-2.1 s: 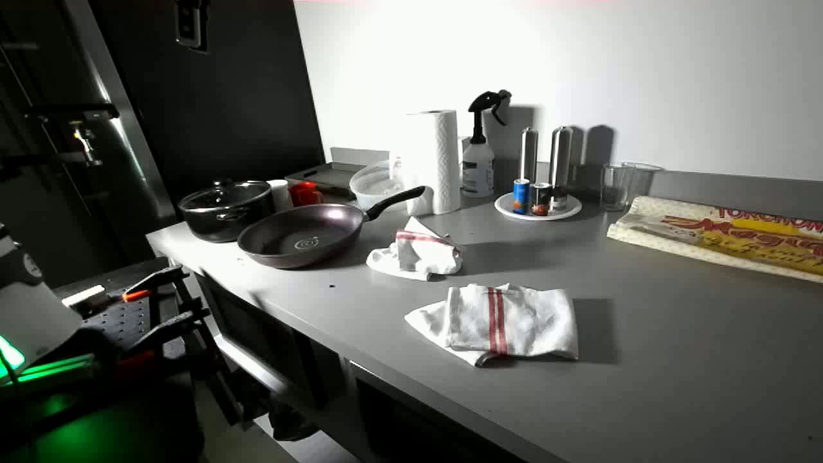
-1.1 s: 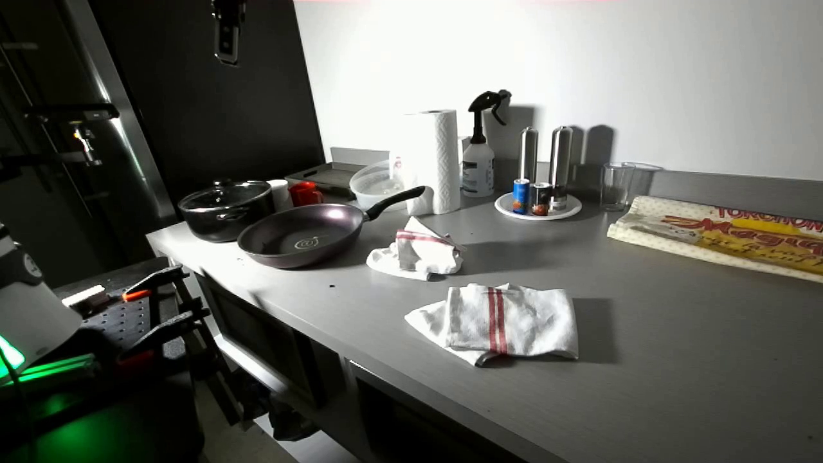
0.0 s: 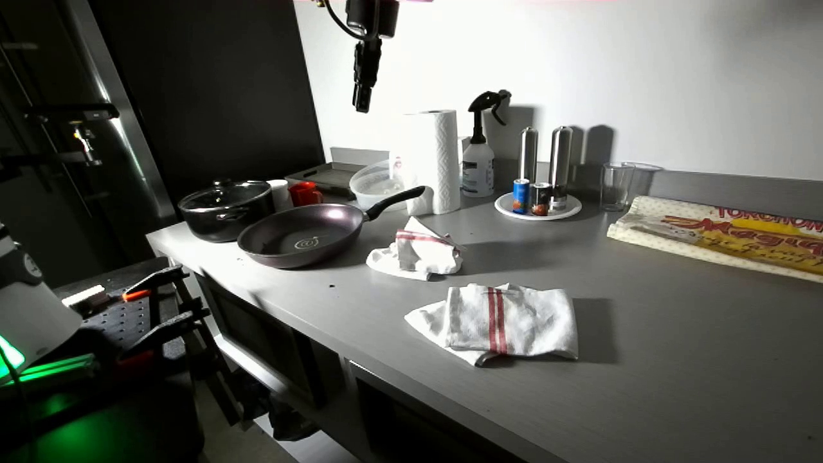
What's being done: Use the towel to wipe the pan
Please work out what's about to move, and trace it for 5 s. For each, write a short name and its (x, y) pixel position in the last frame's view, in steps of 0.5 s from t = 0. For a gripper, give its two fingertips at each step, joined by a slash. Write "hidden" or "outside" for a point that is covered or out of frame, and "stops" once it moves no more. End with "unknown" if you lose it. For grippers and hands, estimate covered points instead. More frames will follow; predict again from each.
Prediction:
crumpled white towel with red stripes: (415, 252) (415, 252) (415, 252) (415, 252) (415, 252) (415, 252) (415, 254) (416, 256) (419, 255) (425, 237) (394, 200)
gripper: (363, 114)/(360, 109) (385, 150)/(387, 140) (402, 206)/(408, 191) (410, 217)/(419, 203) (416, 227)/(426, 213) (413, 250)/(425, 236) (410, 265)/(423, 251) (415, 265)/(421, 259) (422, 261)/(424, 258) (428, 234)/(430, 232) (400, 194)/(401, 192)

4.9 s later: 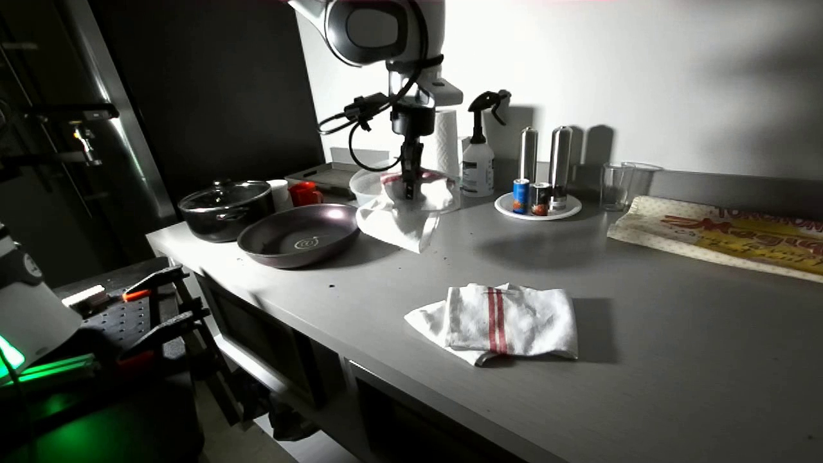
crumpled white towel with red stripes: (406, 207) (359, 182) (315, 170) (297, 173) (304, 177) (320, 184) (325, 189) (324, 201) (323, 215) (322, 229) (326, 229)
gripper: (412, 203)/(412, 200) (365, 174)/(365, 173) (326, 159)/(324, 160) (305, 161)/(302, 162) (310, 164)/(307, 165) (332, 172)/(329, 172) (336, 176)/(332, 176) (326, 194)/(322, 195) (326, 217)/(322, 217) (336, 240)/(332, 240) (339, 244)/(335, 244)

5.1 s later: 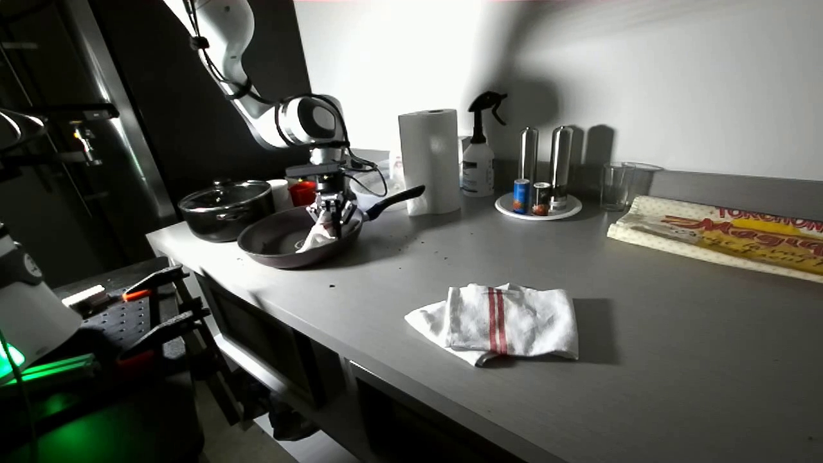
crumpled white towel with red stripes: (327, 229) (317, 231) (297, 233) (293, 232) (300, 230) (333, 223) (331, 226) (308, 231) (297, 233) (289, 234) (311, 221)
gripper: (338, 243)/(334, 243) (328, 237)/(324, 238) (309, 234)/(304, 235) (293, 232)/(289, 234) (312, 229)/(308, 231) (351, 224)/(347, 225) (348, 226)/(344, 227) (320, 231)/(316, 232) (294, 234)/(290, 234) (295, 241)/(290, 241) (328, 238)/(323, 238)

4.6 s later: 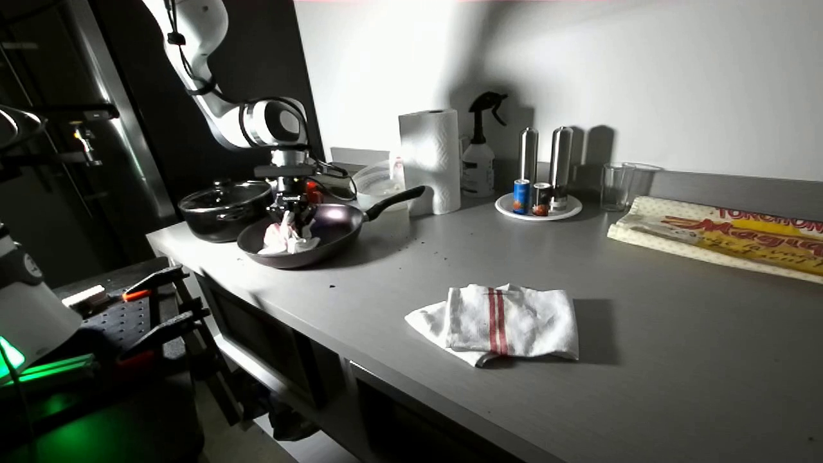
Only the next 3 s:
crumpled white towel with red stripes: (288, 234) (317, 218) (348, 202) (383, 190) (401, 205) (408, 236) (410, 246)
gripper: (300, 242)/(295, 242) (335, 233)/(331, 233) (360, 192)/(356, 192) (390, 173)/(386, 173) (410, 196)/(406, 196) (414, 234)/(411, 233) (419, 249)/(411, 246)

